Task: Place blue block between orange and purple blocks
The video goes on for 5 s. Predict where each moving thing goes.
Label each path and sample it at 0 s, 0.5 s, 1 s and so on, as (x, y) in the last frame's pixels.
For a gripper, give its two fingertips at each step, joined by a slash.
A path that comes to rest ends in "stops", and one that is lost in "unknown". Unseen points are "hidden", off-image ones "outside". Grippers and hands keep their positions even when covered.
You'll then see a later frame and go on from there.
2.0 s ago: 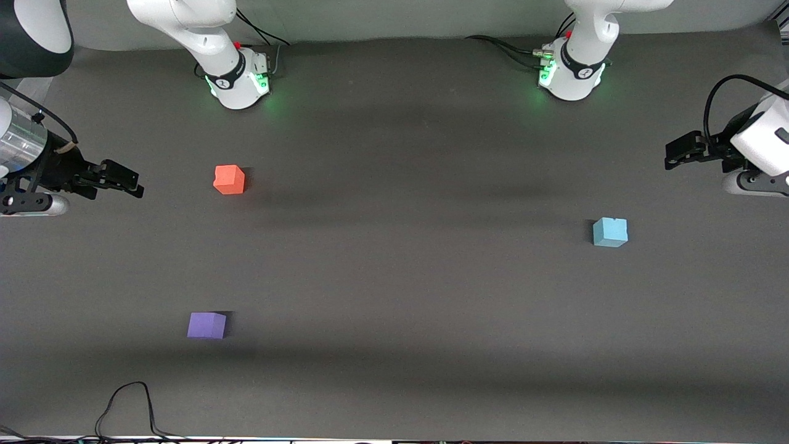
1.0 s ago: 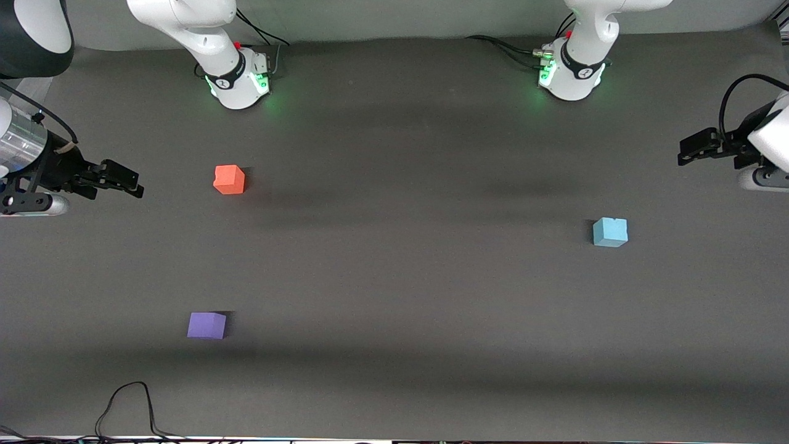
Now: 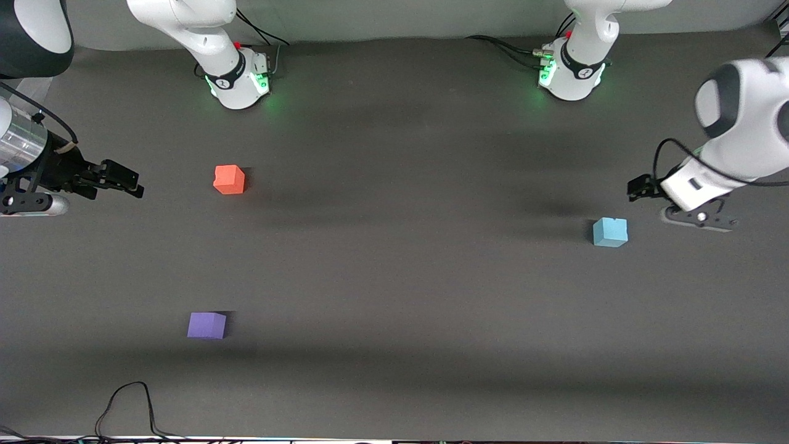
light blue block: (610, 232) (610, 232) (610, 232) (612, 232) (626, 229) (554, 215) (447, 193) (407, 193) (394, 196) stops
robot's left gripper: (633, 197)/(675, 203) (607, 217)/(642, 223) (597, 230)/(631, 237) (600, 234)/(621, 238) (625, 229)/(648, 232) (545, 213)/(570, 214) (412, 192)/(434, 192) (384, 195)/(402, 194) (380, 203)/(411, 202) (472, 212)/(514, 210) (628, 237)/(672, 240)
robot's right gripper: (98, 195)/(140, 194) (98, 195)/(140, 194) (98, 195)/(140, 194) (98, 195)/(140, 194) (98, 195)/(140, 194) (98, 195)/(140, 194) (98, 195)/(141, 194) (98, 195)/(141, 194) (98, 195)/(141, 194) (117, 194)/(159, 191) (224, 177)/(267, 170)

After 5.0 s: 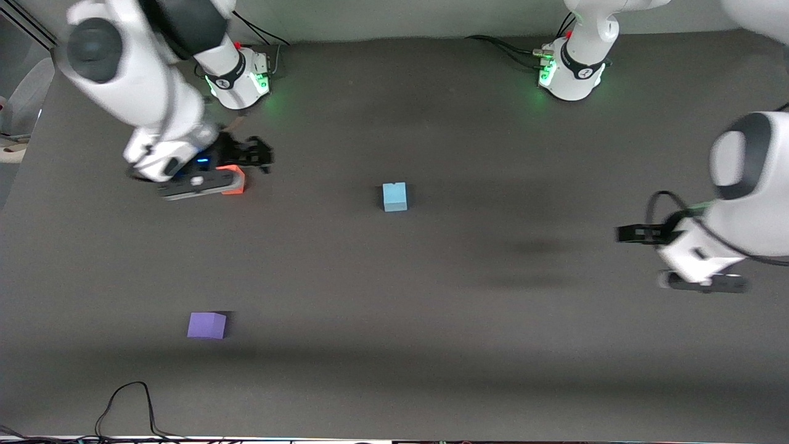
light blue block: (394, 196) (394, 196) (394, 196) (394, 196) (394, 196) (391, 197) (374, 200) (316, 211) (242, 225) (200, 235) (211, 241)
robot's left gripper: (619, 237)/(663, 239) (696, 211)/(748, 214) (690, 177)/(745, 180) (684, 176)/(739, 180) (676, 174)/(732, 179) (677, 174)/(732, 179) (677, 175)/(732, 179) (675, 175)/(730, 179) stops
robot's right gripper: (216, 178)/(259, 171) (323, 179)/(362, 173) (369, 183)/(403, 180) (377, 191)/(409, 189) (377, 195)/(408, 194) (384, 197)/(403, 196) (373, 203)/(393, 203) (300, 212)/(324, 212) (215, 227)/(240, 226) (173, 235)/(196, 233) (200, 241)/(220, 240)

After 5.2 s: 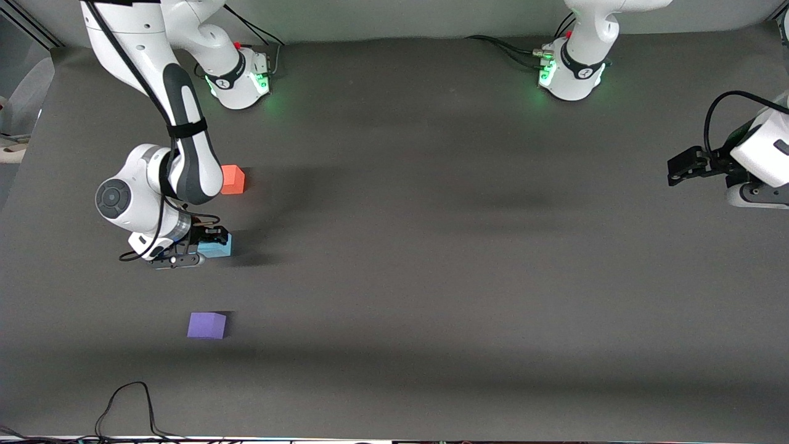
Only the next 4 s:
robot's right gripper: (204, 242)/(223, 241) (216, 245)/(235, 244) (219, 247)/(238, 246) (213, 248)/(232, 246) (203, 248)/(233, 246) (183, 249)/(214, 246) (133, 242)/(168, 234) (107, 207)/(152, 202) (93, 190)/(137, 187)

